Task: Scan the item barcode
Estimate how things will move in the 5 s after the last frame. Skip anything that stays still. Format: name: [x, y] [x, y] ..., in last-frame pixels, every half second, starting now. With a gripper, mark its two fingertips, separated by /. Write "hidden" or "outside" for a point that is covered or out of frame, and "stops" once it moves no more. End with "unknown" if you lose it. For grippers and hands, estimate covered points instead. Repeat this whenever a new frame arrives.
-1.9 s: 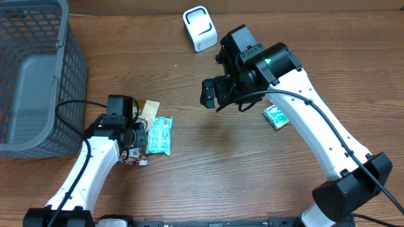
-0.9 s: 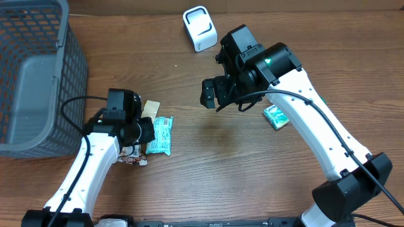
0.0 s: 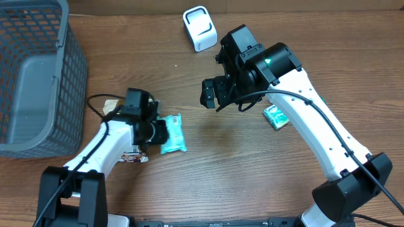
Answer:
teal packet: [172, 134] [181, 132] [190, 129] [199, 126] stops
beige and brown snack pouch: [126, 130] [126, 130] [126, 130] [126, 130] [126, 130] [126, 130] [127, 130] [133, 129] [144, 125] [153, 123] [159, 122]
robot's left gripper: [162, 137]/[168, 136] [181, 135]/[187, 135] [169, 134]/[176, 133] [187, 129]/[194, 128] [140, 116]/[152, 114] [111, 136]/[123, 132] [117, 145]/[128, 141] [122, 146]/[132, 142] [145, 136]/[154, 133] [142, 123]/[151, 120] [98, 103]/[112, 97]

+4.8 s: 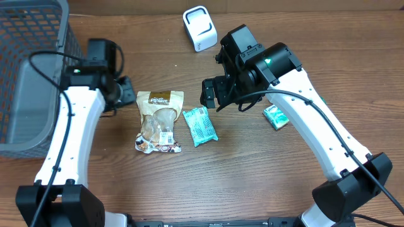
robot's left gripper: [114, 102]/[127, 97] [107, 102]/[119, 97] [147, 124]/[159, 123] [145, 127]/[154, 125] [132, 118]/[147, 113] [109, 106]/[140, 98] [94, 111]/[125, 101] stops

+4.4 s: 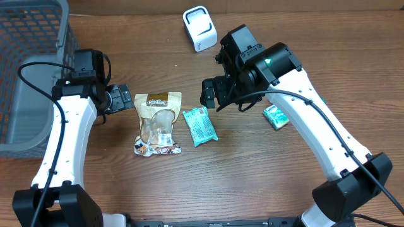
robot's right gripper: [205, 102]/[236, 97] [205, 102]/[236, 97] [204, 101]/[235, 96] [203, 100]/[234, 95] [204, 102]/[235, 97] [206, 112]/[236, 108] [207, 119]/[236, 116] [207, 120]/[235, 116] [207, 120]/[235, 117] [207, 119]/[234, 117] [212, 120]/[232, 121]

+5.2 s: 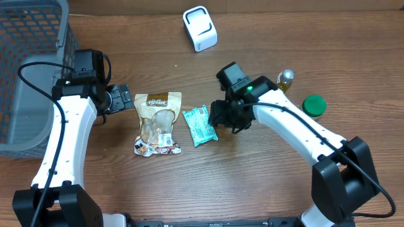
teal packet: [200, 126] [200, 126] [200, 126] [200, 126] [204, 125] [211, 123] [212, 123] [212, 123] [212, 123] [214, 121] [218, 116]
robot's right gripper: [211, 123]/[230, 124] [205, 129]/[216, 131] [203, 130]/[216, 136] [203, 132]/[214, 139] [208, 131]/[218, 137] [221, 124]/[234, 131] [214, 123]/[238, 136] [210, 126]/[234, 139] [209, 131]/[230, 147] [216, 133]/[236, 139] [224, 122]/[245, 129]

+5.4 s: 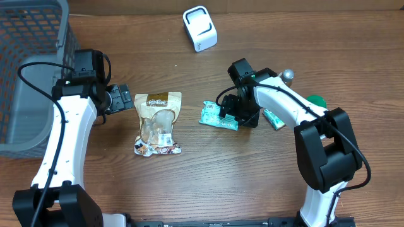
robot's right gripper: [223, 117]/[242, 124] [221, 113]/[239, 119] [223, 115]/[238, 119] [222, 114]/[235, 118] [222, 114]/[235, 118] [221, 115]/[236, 119] [222, 116]/[237, 121] [221, 114]/[237, 118] [225, 117]/[239, 121] [225, 118]/[234, 120] [225, 118]/[234, 120]

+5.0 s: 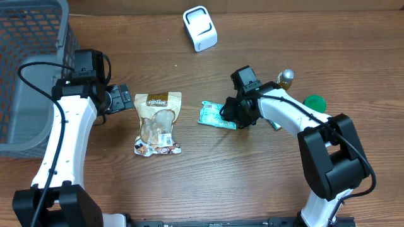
robot's right gripper: [225, 118]/[234, 120] [225, 118]/[234, 120] [225, 118]/[234, 120] [228, 118]/[228, 118] [222, 117]/[222, 117] stops

